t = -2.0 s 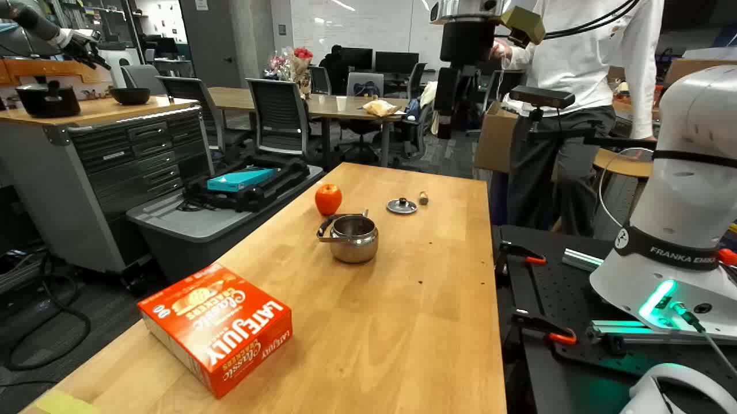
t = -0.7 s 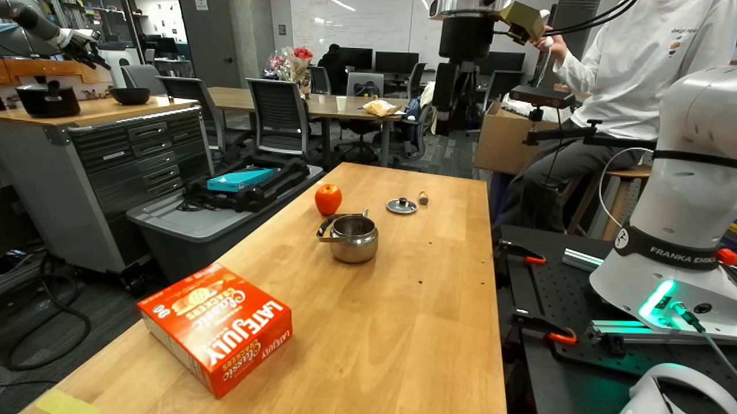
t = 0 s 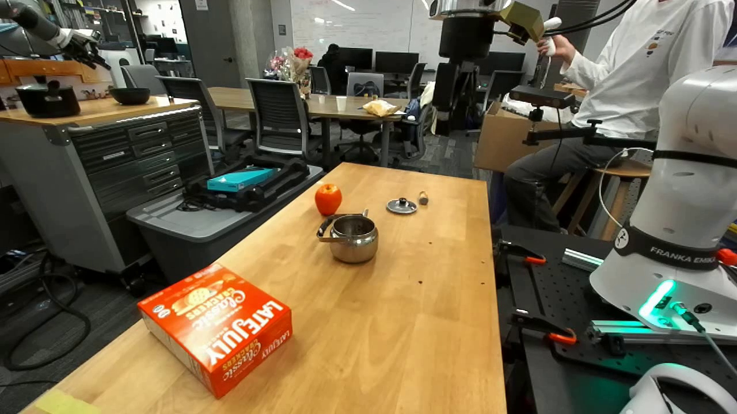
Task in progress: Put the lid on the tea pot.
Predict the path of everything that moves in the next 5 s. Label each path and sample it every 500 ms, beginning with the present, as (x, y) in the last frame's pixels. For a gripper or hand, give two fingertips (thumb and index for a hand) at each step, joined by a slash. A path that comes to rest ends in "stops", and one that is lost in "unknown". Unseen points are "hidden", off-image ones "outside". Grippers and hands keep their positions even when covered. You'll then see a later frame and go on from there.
human hand: (552, 37)/(539, 45) (566, 37)/(554, 44) (585, 18)/(571, 29) (571, 25)/(557, 35) (552, 40)/(541, 47) (548, 54)/(537, 60) (552, 68)/(540, 74) (552, 83)/(542, 89) (552, 98)/(543, 103) (551, 110)/(543, 116) (552, 112)/(545, 118)
gripper: (457, 127)/(442, 134) (457, 127)/(442, 134) (457, 127)/(442, 134) (457, 128)/(443, 136) (442, 120)/(424, 127) (422, 120)/(402, 127) (419, 123)/(397, 128) (416, 131)/(393, 136) (415, 146)/(391, 151) (413, 160)/(389, 165) (414, 178)/(391, 185)

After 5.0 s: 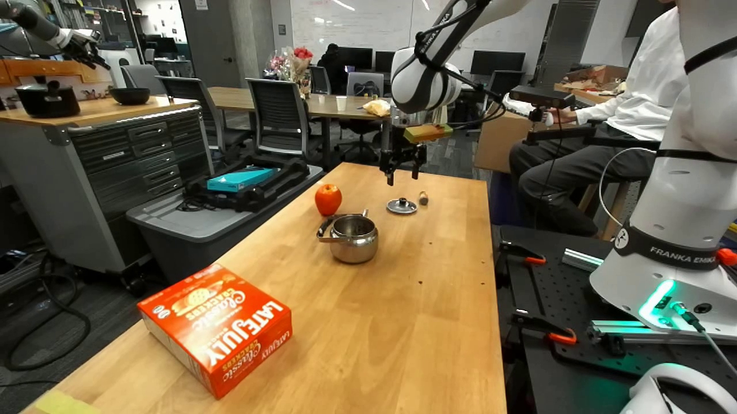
round metal lid with black knob: (402, 206) (402, 206) (402, 206) (402, 206) (402, 206) (402, 206) (401, 206) (400, 206) (399, 206) (392, 199) (388, 190)
human hand: (552, 112)/(545, 118) (553, 113)/(546, 120) (553, 116)/(546, 122) (553, 117)/(546, 122) (553, 117)/(546, 123) (553, 117)/(546, 123) (553, 115)/(546, 121) (553, 112)/(546, 118) (554, 109)/(546, 115) (557, 88)/(548, 95) (557, 77)/(545, 84)
gripper: (414, 178)/(391, 185) (415, 183)/(392, 190) (416, 187)/(394, 194) (417, 190)/(395, 198) (415, 190)/(393, 197) (414, 192)/(393, 200) (410, 197)/(393, 204) (405, 201)/(399, 204) (405, 201)/(398, 204) (396, 193)/(390, 196) (393, 184)/(387, 187)

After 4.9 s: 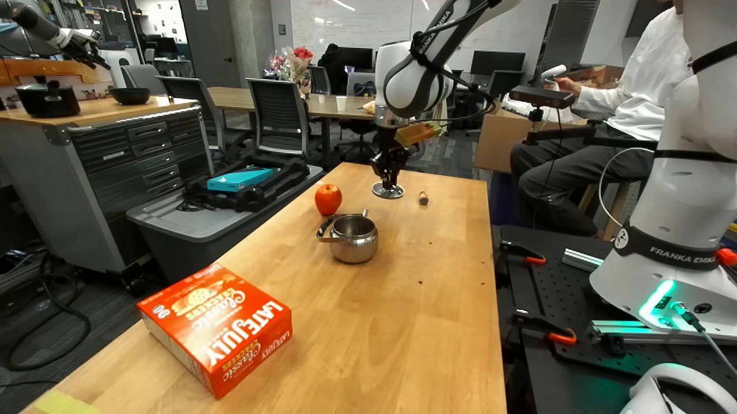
round metal lid with black knob: (388, 190) (386, 191) (376, 198) (368, 210) (361, 213) (357, 213) (354, 221) (351, 224) (347, 223) (342, 214) (345, 221)
human hand: (557, 78)/(546, 85) (551, 70)/(539, 77) (544, 68)/(530, 75) (537, 73)/(524, 79) (533, 76)/(520, 83) (527, 82)/(516, 88) (527, 83)/(515, 89) (530, 77)/(516, 83) (530, 64)/(517, 72) (527, 69)/(514, 76) (525, 77)/(512, 83)
gripper: (393, 184)/(386, 187) (392, 183)/(386, 186) (382, 190)/(377, 194) (372, 203)/(367, 208) (367, 205)/(361, 209) (363, 205)/(357, 210) (360, 213)/(354, 218) (357, 216)/(351, 221) (354, 216)/(348, 221) (348, 207)/(342, 212) (351, 213)/(345, 218)

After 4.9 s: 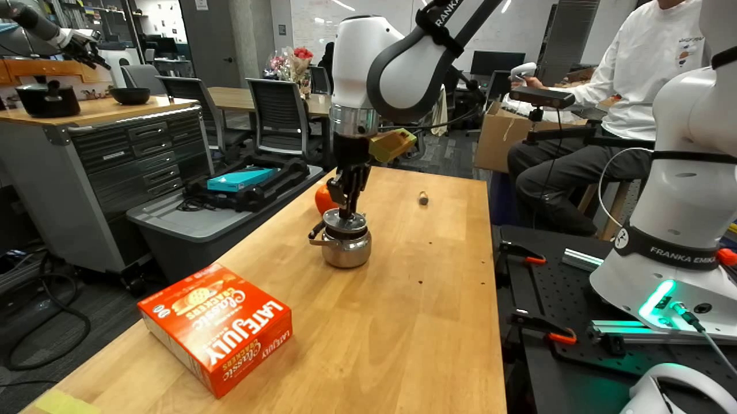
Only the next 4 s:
human hand: (525, 77)/(512, 83) (523, 78)/(510, 84) (521, 81)/(509, 87) (521, 83)/(509, 88) (528, 75)/(514, 79) (548, 49)/(533, 57) (560, 45)/(545, 54) (572, 43)/(557, 52) (580, 41)/(565, 51)
gripper: (350, 211)/(344, 217) (352, 219)/(346, 224) (350, 219)/(344, 224) (349, 219)/(343, 224) (352, 217)/(342, 226) (356, 205)/(337, 223) (370, 185)/(354, 202) (393, 179)/(379, 196) (403, 182)/(389, 199)

